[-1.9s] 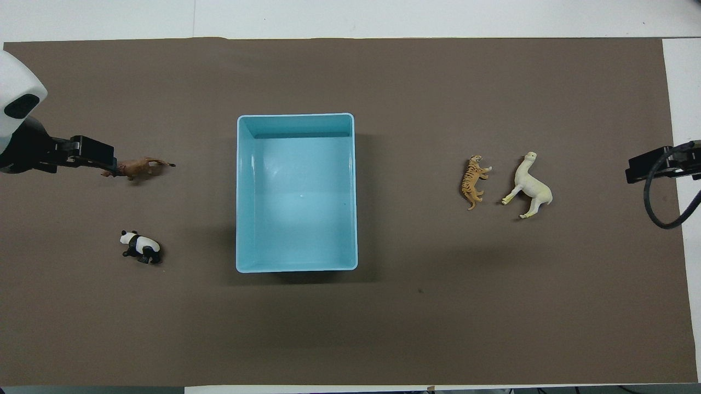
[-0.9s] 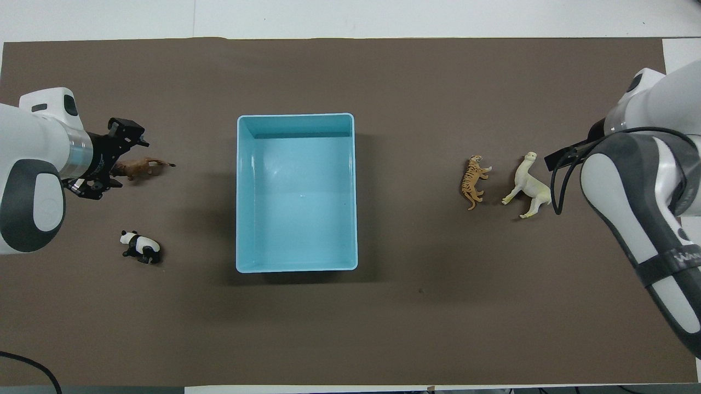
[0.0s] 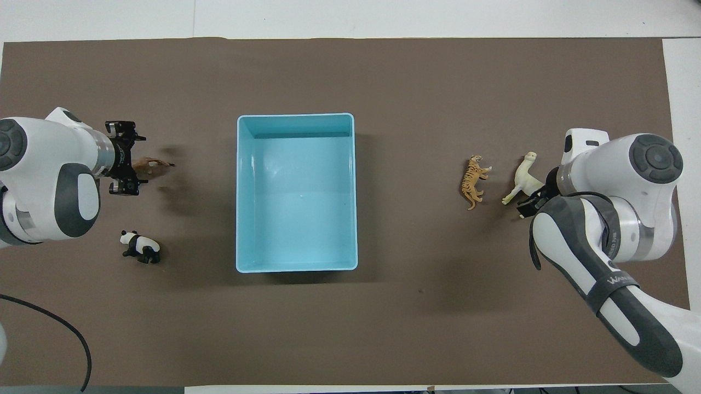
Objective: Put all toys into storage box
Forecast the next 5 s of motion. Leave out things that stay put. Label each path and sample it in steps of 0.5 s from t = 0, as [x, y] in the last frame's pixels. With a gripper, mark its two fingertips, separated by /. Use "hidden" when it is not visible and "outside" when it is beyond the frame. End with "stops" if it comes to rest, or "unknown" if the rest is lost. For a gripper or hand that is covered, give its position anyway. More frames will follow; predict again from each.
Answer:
brown toy lion: [135, 169] [135, 167] [135, 164] [129, 152] [139, 146] [182, 151] [251, 174] [315, 201] stops
orange toy tiger: [473, 182] [473, 182] [473, 182] hidden [473, 182] hidden hidden [473, 182] [473, 182] [473, 182] [473, 163]
cream toy llama: [530, 187] [532, 183] [534, 178] [437, 154] [315, 200] [284, 231] stops
robot's left gripper: [142, 139]/[144, 177] [139, 141]/[142, 178] [143, 155]/[145, 168] [138, 145]/[139, 158] [151, 139]/[150, 153] [190, 142]/[188, 157] [270, 163]/[266, 178] [263, 171]/[243, 211] [159, 179]/[124, 206] [152, 204]/[118, 226] [139, 210]/[106, 232]
robot's right gripper: [552, 179]/[523, 204] [544, 184]/[520, 204] [547, 177]/[532, 188] [459, 150]/[438, 155] [327, 194]/[302, 195] [404, 157]/[357, 163] [496, 151]/[452, 150] [509, 180]/[470, 164] [496, 178]/[461, 162] [485, 184]/[462, 174] [476, 163]/[463, 158]

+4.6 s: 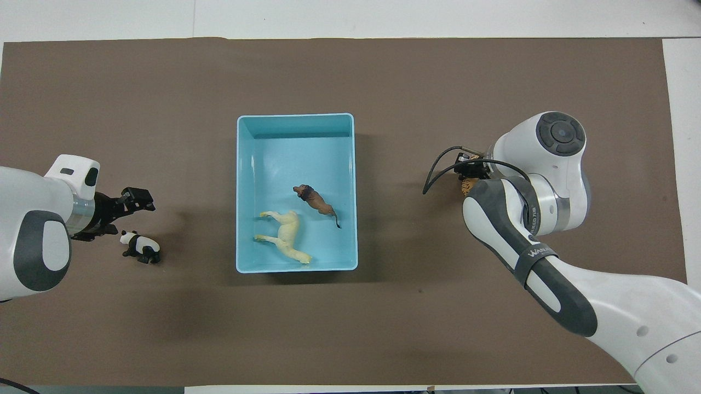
brown toy lion: [317, 201] [317, 201] hidden hidden [315, 177] stops
black and white toy panda: [141, 246] [141, 246] [141, 246] [141, 247] [145, 229] [191, 195] [262, 185] [276, 176] stops
orange toy tiger: [473, 182] [473, 161] hidden hidden [303, 229] [303, 229] [312, 231] [324, 233] stops
robot's left gripper: [150, 204]/[117, 226] [141, 211]/[108, 233] [145, 217]/[113, 238] [140, 227]/[125, 238] [136, 216]/[123, 226] [187, 165]/[175, 179] [244, 169]/[226, 194] [185, 149]/[157, 187] [104, 190]/[53, 210] [100, 199]/[43, 207] [116, 183]/[60, 189]
robot's right gripper: [483, 183]/[463, 175] [466, 157]/[453, 152] [345, 202]/[330, 200] [404, 204]/[358, 206] [564, 154]/[507, 156] [647, 164]/[586, 163] [657, 167]/[598, 163] [657, 168]/[598, 163] [646, 169]/[589, 163] stops

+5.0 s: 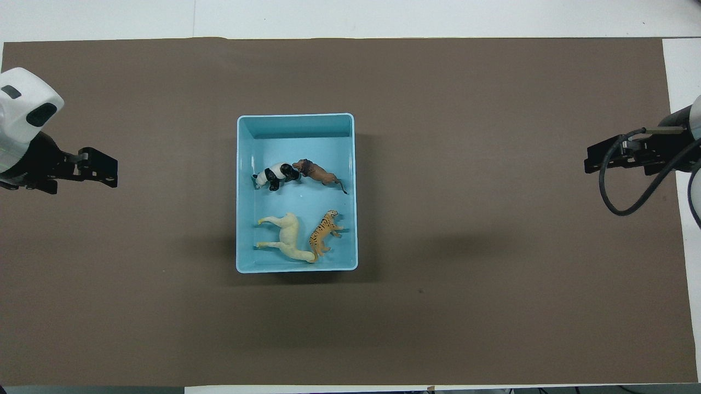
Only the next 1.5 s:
robot's left gripper: [113, 180]/[57, 187] [109, 171]/[51, 174] [105, 168]/[45, 171] [112, 168]/[54, 172]

